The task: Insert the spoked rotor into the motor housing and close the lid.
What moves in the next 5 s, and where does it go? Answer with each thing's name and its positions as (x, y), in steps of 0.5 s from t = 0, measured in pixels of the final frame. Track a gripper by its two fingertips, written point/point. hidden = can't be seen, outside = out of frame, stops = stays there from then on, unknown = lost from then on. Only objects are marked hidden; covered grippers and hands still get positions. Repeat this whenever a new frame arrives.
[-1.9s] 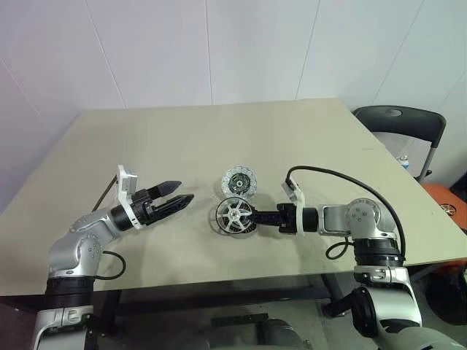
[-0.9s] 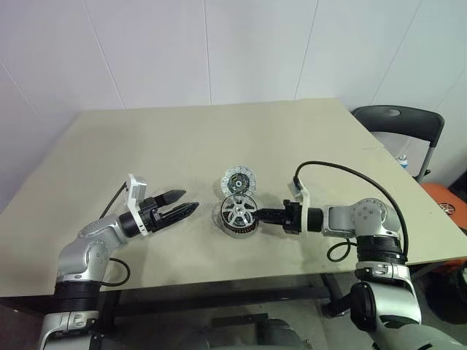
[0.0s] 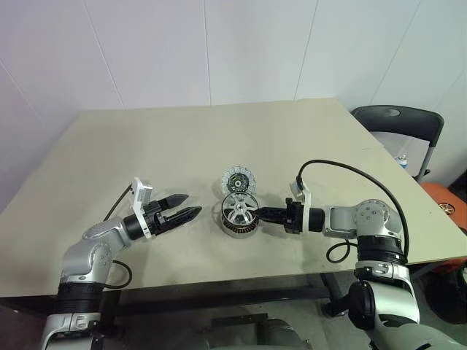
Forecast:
silver spoked rotor: (240, 209) (239, 213) (241, 214) (240, 217) (240, 220) stops
round gray motor lid: (239, 183) (239, 183) (239, 183) (236, 184) (233, 186) (233, 186) (233, 185) (243, 187) (250, 188) stops
left gripper: (189, 195)/(202, 208) (189, 197)/(202, 209) (189, 198)/(203, 210) (189, 198)/(203, 210) (188, 198)/(202, 210) (191, 194)/(206, 208) (194, 187)/(210, 202) (189, 182)/(206, 199) (188, 186)/(205, 206) (193, 203)/(206, 226) (196, 209)/(207, 233)
right gripper: (252, 211)/(252, 214) (252, 215)/(252, 218) (253, 217)/(253, 219) (254, 214)/(256, 217) (255, 211)/(258, 216) (253, 206)/(252, 214) (249, 195)/(240, 208) (254, 193)/(235, 211) (262, 192)/(242, 220) (258, 205)/(253, 236) (255, 212)/(256, 243)

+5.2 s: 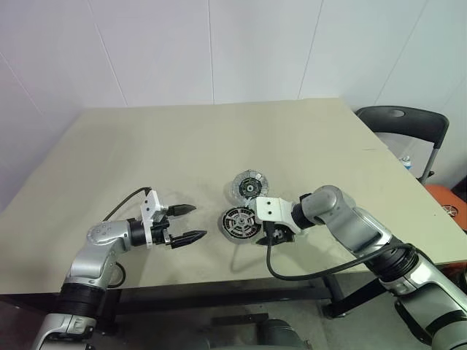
round gray motor lid: (250, 188) (262, 189) (278, 197) (277, 203) (278, 205) (279, 208) (275, 206) (274, 206) (261, 207) (244, 216) (240, 224)
left gripper: (196, 208)/(207, 232) (198, 201)/(210, 225) (198, 201)/(209, 225) (198, 202)/(209, 226) (198, 203)/(210, 226) (200, 203)/(212, 227) (202, 197)/(215, 222) stops
right gripper: (255, 214)/(255, 243) (252, 222)/(249, 235) (249, 223)/(246, 232) (249, 229)/(244, 238) (249, 213)/(242, 226) (251, 124)/(235, 149) (300, 158)/(292, 173) (298, 188)/(296, 196) (269, 197)/(267, 203) (246, 206)/(242, 212) (242, 213)/(233, 225)

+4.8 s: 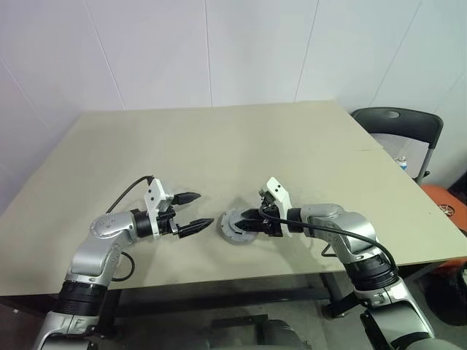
left gripper: (201, 195)/(215, 219) (200, 195)/(214, 219) (200, 194)/(214, 218) (198, 192)/(212, 215) (194, 190)/(209, 212) (193, 191)/(207, 213) (192, 192)/(206, 214) (191, 193)/(205, 215) (191, 193)/(205, 215) (192, 197)/(205, 221) (193, 200)/(205, 225)
right gripper: (241, 214)/(234, 225) (244, 211)/(232, 225) (246, 209)/(232, 227) (244, 210)/(230, 228) (241, 210)/(228, 229) (239, 208)/(227, 226) (236, 206)/(225, 224) (239, 204)/(227, 221) (240, 203)/(229, 220) (242, 204)/(231, 224) (243, 205)/(233, 225)

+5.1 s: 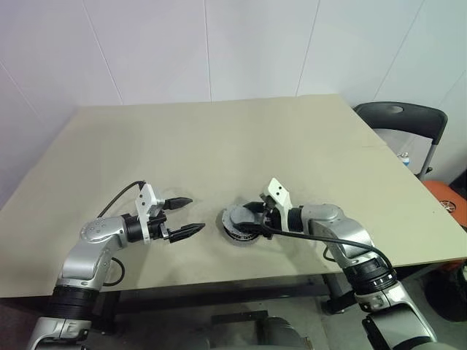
left gripper: (193, 200)/(205, 225) (192, 200)/(205, 225) (192, 199)/(206, 222) (196, 198)/(209, 222) (207, 200)/(219, 224) (231, 208)/(239, 227) (248, 215)/(250, 218) (247, 217)/(248, 219) stops
right gripper: (243, 206)/(233, 225) (242, 207)/(235, 230) (243, 208)/(236, 232) (242, 209)/(236, 231) (242, 209)/(236, 232) (242, 209)/(235, 232) (242, 209)/(236, 232) (245, 209)/(237, 230) (261, 205)/(250, 223) (267, 205)/(258, 215) (250, 225)/(248, 227)

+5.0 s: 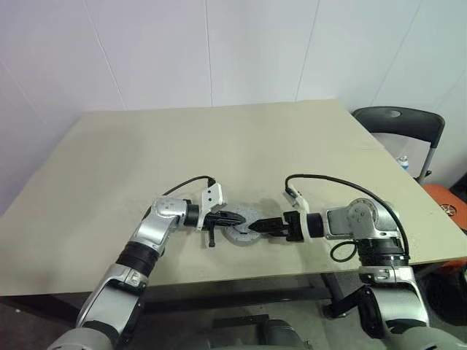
round motor housing: (242, 227) (235, 227) (220, 227) (208, 228) (209, 229) (214, 229) (206, 229) (206, 229) (207, 229) (207, 229) (202, 229)
round gray motor lid: (243, 224) (235, 224) (220, 223) (208, 224) (209, 225) (214, 225) (206, 226) (206, 226) (207, 226) (207, 226) (202, 226)
left gripper: (244, 218)/(246, 221) (236, 212)/(237, 215) (228, 211)/(229, 214) (222, 211)/(223, 215) (217, 214)/(218, 217) (212, 216)/(213, 219) (211, 216)/(212, 219) (207, 215)/(209, 218) stops
right gripper: (250, 225)/(248, 227) (238, 223)/(235, 226) (222, 218)/(238, 229) (209, 219)/(226, 229) (211, 223)/(225, 229) (215, 226)/(219, 227) (207, 224)/(212, 226) (207, 225)/(213, 227) (209, 226)/(214, 227) (209, 225)/(215, 227) (202, 227)/(208, 228)

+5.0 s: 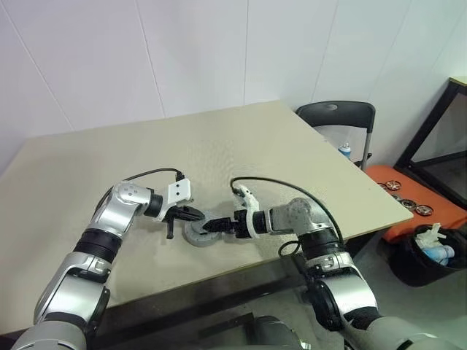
round motor housing: (202, 229) (209, 230) (209, 230) (209, 230) (204, 230) (204, 230) (202, 229) (202, 224) (200, 215) (202, 208) (203, 201)
round gray motor lid: (202, 226) (209, 227) (209, 227) (209, 227) (204, 227) (204, 227) (202, 226) (201, 220) (200, 211) (202, 204) (203, 196)
left gripper: (204, 214)/(205, 217) (208, 214)/(209, 217) (208, 214)/(209, 217) (206, 215)/(207, 218) (207, 211)/(209, 214) (207, 210)/(209, 213) (207, 204)/(208, 206) (207, 188)/(209, 191) (203, 175)/(205, 178) (199, 179)/(201, 182) (195, 184)/(198, 186)
right gripper: (202, 227)/(208, 228) (211, 227)/(216, 228) (211, 226)/(216, 227) (209, 225)/(218, 227) (212, 221)/(217, 223) (212, 219)/(217, 221) (212, 214)/(216, 217) (211, 207)/(214, 210) (210, 198)/(214, 201) (211, 190)/(215, 194) (213, 182)/(216, 186)

